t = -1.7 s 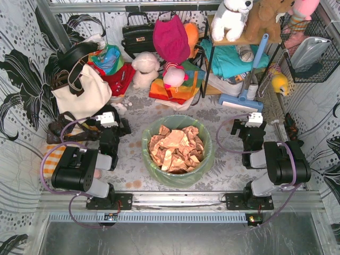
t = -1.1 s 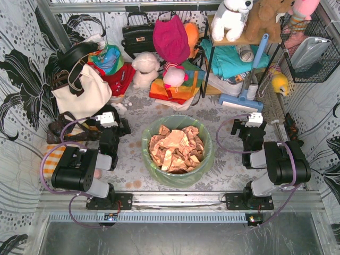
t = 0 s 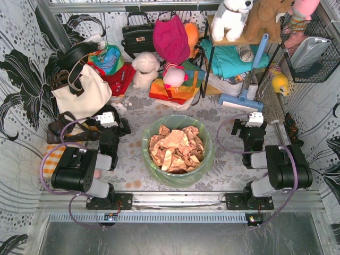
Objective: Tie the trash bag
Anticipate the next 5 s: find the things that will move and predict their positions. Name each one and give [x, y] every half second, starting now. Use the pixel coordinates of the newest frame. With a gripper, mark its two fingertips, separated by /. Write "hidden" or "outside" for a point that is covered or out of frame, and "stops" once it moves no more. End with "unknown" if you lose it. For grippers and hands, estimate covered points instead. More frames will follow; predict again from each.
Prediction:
green trash bag: [178, 151] [178, 151] [178, 151] [178, 151] [178, 151] [178, 151] [177, 150] [176, 139] [176, 128] [177, 125] [176, 125]
blue trash bin: [177, 149] [177, 149] [177, 149] [177, 149] [177, 149] [177, 149] [177, 148] [176, 139] [176, 129] [176, 126] [175, 126]
crumpled brown paper: [176, 149] [176, 149] [176, 149] [176, 149] [176, 149] [176, 149] [176, 149] [175, 137] [175, 125] [175, 121] [174, 121]
robot's left gripper: [107, 120]/[124, 118] [108, 108]/[126, 105] [114, 100]/[133, 96] [128, 127]/[144, 126] [138, 140]/[151, 140] [141, 141]/[149, 141] [146, 143]/[147, 143] [146, 133]/[146, 133] [147, 116]/[147, 116] [143, 113]/[150, 112] [139, 113]/[146, 113]
robot's right gripper: [237, 122]/[255, 123] [241, 107]/[260, 110] [234, 104]/[251, 107] [224, 116]/[233, 120] [208, 136]/[214, 138] [206, 139]/[210, 141] [205, 140]/[206, 141] [203, 132]/[203, 132] [202, 112]/[202, 112] [208, 98]/[218, 102] [219, 117]/[226, 121]

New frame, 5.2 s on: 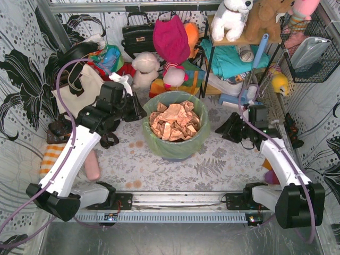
robot's left gripper: [143, 114]/[146, 114] [146, 112]/[147, 112] [144, 112]/[145, 112] [141, 113]/[142, 113] [139, 115]/[144, 115] [120, 117]/[133, 113] [127, 149]/[136, 143] [141, 156]/[148, 149] [151, 158]/[154, 150] [146, 159]/[147, 150] [150, 158]/[150, 148]
robot's right gripper: [215, 131]/[221, 135] [206, 142]/[210, 147] [199, 145]/[203, 149] [197, 148]/[199, 151] [199, 145]/[199, 145] [206, 134]/[206, 134] stops

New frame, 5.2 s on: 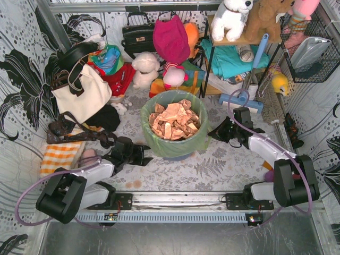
robot's left gripper: [152, 158]/[152, 148] [157, 153]/[157, 149] [156, 150]/[156, 150] [140, 140]/[140, 140] [136, 137]/[137, 136] [143, 156]/[147, 145] [149, 153]/[150, 142] [155, 151]/[155, 144] [155, 147]/[155, 147] [143, 136]/[143, 136] [138, 125]/[138, 125]
robot's right gripper: [208, 134]/[208, 134] [209, 134]/[209, 134] [209, 133]/[209, 133] [211, 131]/[211, 131] [214, 122]/[214, 122] [214, 123]/[214, 123] [215, 123]/[215, 123] [215, 123]/[215, 123] [215, 123]/[215, 123] [217, 123]/[217, 123] [216, 118]/[216, 118]

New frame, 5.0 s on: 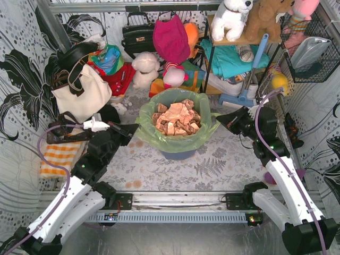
robot's left gripper: [138, 125]/[138, 125] [137, 122]/[139, 121] [134, 126]/[141, 123] [131, 127]/[137, 126] [139, 135]/[146, 133] [147, 143]/[151, 142] [144, 142]/[144, 142] [138, 127]/[138, 127] [141, 119]/[141, 119] [150, 113]/[150, 113] [153, 104]/[153, 104]
robot's right gripper: [216, 117]/[216, 117] [216, 116]/[216, 116] [216, 116]/[216, 116] [216, 115]/[216, 115] [216, 114]/[216, 114] [216, 114]/[216, 114] [216, 115]/[216, 115] [219, 116]/[219, 116] [213, 110]/[213, 110] [208, 107]/[208, 107] [196, 101]/[196, 101]

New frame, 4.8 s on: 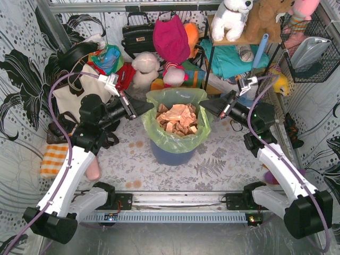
green trash bag: [177, 120] [177, 118] [177, 119] [179, 125] [178, 117] [180, 119] [182, 121] [182, 126] [180, 135] [177, 121] [173, 105]
blue trash bin: [174, 131] [178, 124] [179, 123] [180, 130] [177, 125] [180, 125] [182, 126] [183, 132] [185, 144] [180, 134] [175, 120]
crumpled brown paper: [176, 122] [178, 119] [178, 119] [178, 126] [177, 121] [179, 121] [181, 123] [182, 129] [183, 142] [179, 131] [175, 117]
robot's left gripper: [153, 104]/[153, 104] [150, 112]/[150, 112] [146, 128]/[146, 128] [152, 120]/[152, 120] [157, 105]/[157, 105] [156, 118]/[156, 118] [149, 118]/[149, 118] [149, 124]/[149, 124] [151, 103]/[151, 103] [154, 99]/[154, 99] [150, 89]/[150, 89]
robot's right gripper: [199, 102]/[199, 102] [198, 106]/[198, 106] [208, 116]/[208, 116] [206, 109]/[206, 109] [199, 95]/[199, 95] [205, 115]/[205, 115] [215, 120]/[215, 120] [214, 121]/[214, 121] [209, 98]/[209, 98] [204, 96]/[204, 96] [198, 88]/[198, 88]

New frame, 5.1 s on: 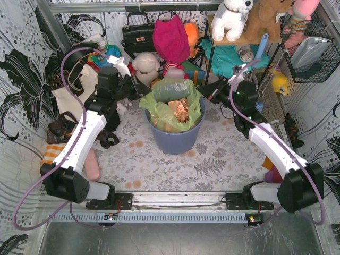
green trash bag: [172, 105] [172, 103] [173, 103] [173, 100] [173, 100] [177, 101] [181, 102] [186, 102] [190, 102] [190, 103] [183, 109]
blue trash bin: [175, 120] [175, 120] [175, 120] [175, 120] [176, 120] [179, 121] [183, 121] [187, 120] [190, 119] [190, 121] [181, 130]
crumpled brown paper: [175, 116] [175, 116] [175, 116] [175, 115] [176, 115] [179, 115] [183, 114] [187, 114] [190, 113] [191, 115] [183, 123]
robot's left gripper: [149, 88]/[149, 88] [156, 63]/[156, 63] [147, 67]/[148, 70] [154, 74]/[157, 80] [151, 43]/[151, 52] [156, 56]/[157, 61] [159, 63]/[160, 70] [173, 79]/[177, 84] [197, 67]/[202, 70] [183, 47]/[183, 47] [152, 51]/[152, 51]
robot's right gripper: [197, 86]/[197, 86] [189, 62]/[189, 62] [195, 62]/[195, 61] [186, 84]/[188, 80] [189, 50]/[189, 45] [186, 66]/[189, 64] [192, 55]/[194, 51] [193, 62]/[196, 60] [206, 65]/[209, 63] [209, 51]/[209, 51] [220, 59]/[220, 59]

